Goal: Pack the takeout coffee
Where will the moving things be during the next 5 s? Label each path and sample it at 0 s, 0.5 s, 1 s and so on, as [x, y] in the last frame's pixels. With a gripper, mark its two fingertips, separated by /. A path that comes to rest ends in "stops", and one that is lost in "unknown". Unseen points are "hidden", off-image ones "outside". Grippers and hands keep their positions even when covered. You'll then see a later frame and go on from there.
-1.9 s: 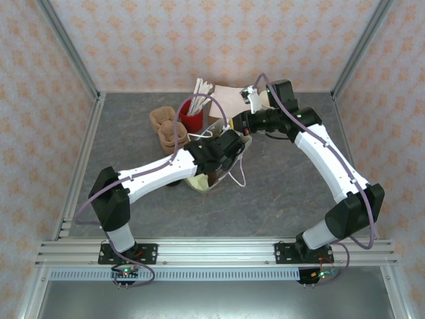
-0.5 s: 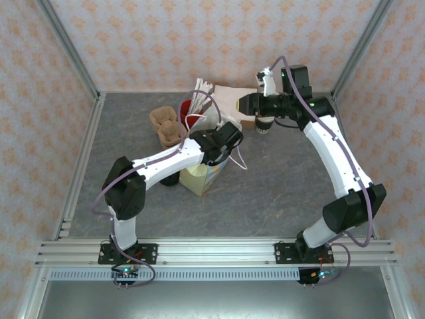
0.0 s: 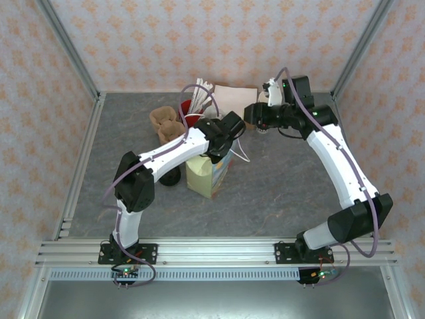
robot's left gripper: [211, 146]/[224, 150] [208, 150]/[222, 151] [207, 150]/[220, 151] [207, 150]/[221, 151] [204, 147]/[225, 149] [201, 145]/[223, 146] [198, 143]/[220, 144] [198, 145]/[219, 145] [202, 147]/[220, 146] [211, 130]/[231, 129] [204, 108]/[227, 105]
robot's right gripper: [244, 115]/[253, 116] [242, 115]/[253, 117] [241, 115]/[252, 118] [242, 115]/[252, 117] [243, 110]/[255, 113] [240, 106]/[252, 109] [237, 103]/[248, 107] [236, 105]/[247, 109] [239, 108]/[249, 112] [243, 126]/[254, 131] [233, 125]/[244, 129]

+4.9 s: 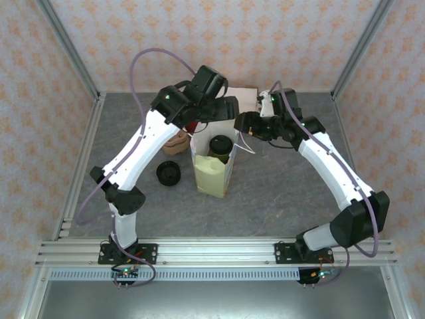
green and white paper bag: [214, 156] [219, 157] [229, 165] [234, 165] [230, 165] stops
green coffee cup with black lid: [220, 149] [217, 151] [218, 159] [230, 156] [227, 159] stops
brown pulp cup carrier: hidden hidden [223, 173] [234, 170] [230, 172] stops
robot's left gripper: [210, 111]/[232, 108] [174, 101]/[196, 95] [167, 98]/[188, 91] [172, 100]/[193, 94] [174, 103]/[193, 96] [185, 105]/[199, 103] [192, 105]/[201, 104] [195, 106]/[200, 105] [197, 107]/[200, 107] [198, 107]/[198, 107] [190, 96]/[190, 96]
robot's right gripper: [235, 125]/[246, 129] [234, 126]/[240, 128] [240, 134]/[240, 134] [244, 139]/[244, 138] [242, 138]/[242, 138] [240, 133]/[246, 135] [248, 124]/[257, 127] [251, 123]/[260, 126] [253, 123]/[263, 126] [254, 122]/[264, 126] [252, 114]/[261, 117]

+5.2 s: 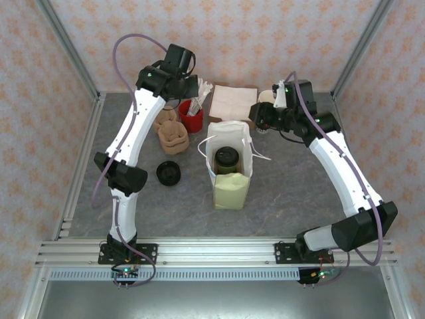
green and white paper bag: [230, 165] [230, 165] [230, 165] [230, 165] [230, 165] [230, 165] [230, 165] [230, 165] [227, 163] [224, 161] [220, 159]
green coffee cup with black lid: [226, 161] [226, 161] [226, 161] [226, 161] [226, 161] [226, 161] [226, 161] [226, 161] [224, 159] [221, 157] [218, 155]
brown pulp cup carrier: [228, 173] [228, 173] [228, 173] [228, 173] [228, 173] [228, 173] [228, 173] [228, 173] [226, 171] [223, 169] [220, 167]
paper-wrapped straw: [197, 92] [189, 90] [197, 93] [224, 136] [226, 160] [225, 171] hidden hidden hidden hidden hidden
robot's left gripper: [189, 90]/[189, 90] [178, 83]/[178, 83] [189, 96]/[189, 96] [222, 140]/[222, 140] [216, 160]/[216, 160] [201, 140]/[215, 145] [166, 114]/[190, 111] [192, 130]/[218, 128] [198, 141]/[218, 139] [204, 141]/[210, 141] [198, 136]/[199, 136]
robot's right gripper: [251, 113]/[260, 116] [248, 101]/[257, 104] [243, 92]/[253, 96] [244, 94]/[253, 97] [244, 94]/[254, 97] [246, 90]/[256, 93] [235, 78]/[245, 82] [224, 90]/[234, 93] [219, 95]/[230, 97] [223, 96]/[233, 98] [223, 100]/[233, 103]

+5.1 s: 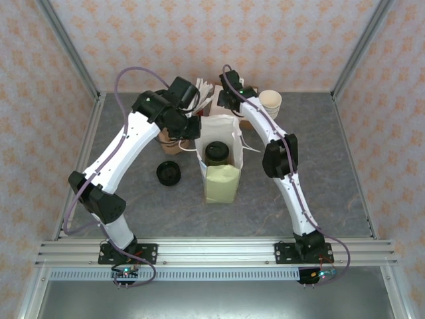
robot's left gripper: [195, 135]/[196, 135] [187, 134]/[189, 134] [183, 135]/[192, 135] [181, 134]/[191, 133] [179, 130]/[189, 129] stops
robot's right gripper: [223, 100]/[234, 103] [224, 101]/[237, 104] [224, 105]/[238, 108] [228, 106]/[238, 108] [232, 107]/[234, 108] [233, 106]/[233, 106] [227, 97]/[241, 101] [228, 102]/[244, 106] [229, 104]/[244, 108] [232, 104]/[244, 108] [235, 105]/[239, 107]

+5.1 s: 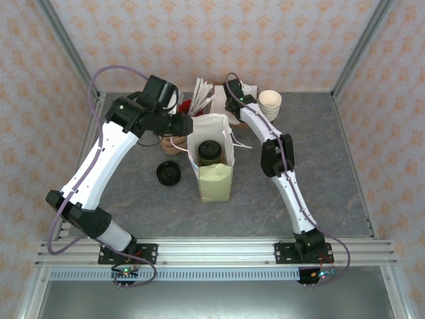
white paper napkin: [234, 102] [240, 76] [243, 59] [233, 79] [217, 100] [205, 116] [204, 127] [204, 136] [206, 143] [209, 146] [209, 147]
robot's left gripper: [179, 128]/[189, 128] [179, 118]/[190, 118] [178, 100]/[195, 97] [170, 101]/[189, 98] [169, 97]/[188, 94] [163, 106]/[182, 101] [164, 104]/[183, 99] [160, 99]/[179, 95] [159, 100]/[178, 96] stops
robot's right gripper: [235, 105]/[238, 106] [237, 86]/[237, 86] [258, 59]/[258, 59] [247, 85]/[247, 86] [222, 116]/[222, 116] [214, 123]/[214, 123] [211, 132]/[212, 132] [213, 142]/[213, 142] [203, 130]/[218, 136] [195, 128]/[209, 133] [195, 137]/[202, 139]

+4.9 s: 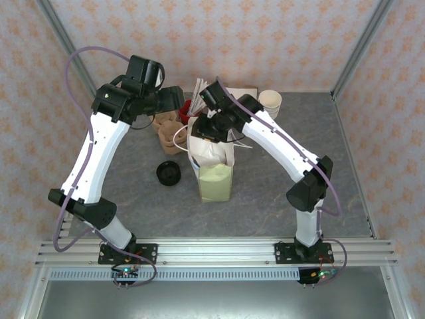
robot's left gripper: [159, 102]/[178, 98] [156, 101]/[175, 97] [156, 103]/[175, 99] [147, 98]/[168, 92] [101, 99]/[131, 90] [93, 144]/[119, 134] [103, 172]/[127, 163] [117, 158]/[140, 153] [114, 150]/[137, 146] [128, 148]/[151, 145] [127, 150]/[150, 148]
robot's right gripper: [195, 135]/[203, 138] [196, 140]/[203, 142] [195, 136]/[202, 137] [195, 107]/[204, 110] [267, 93]/[287, 98] [290, 139]/[316, 146] [294, 148]/[318, 156] [285, 148]/[308, 153] [283, 147]/[306, 150] stops

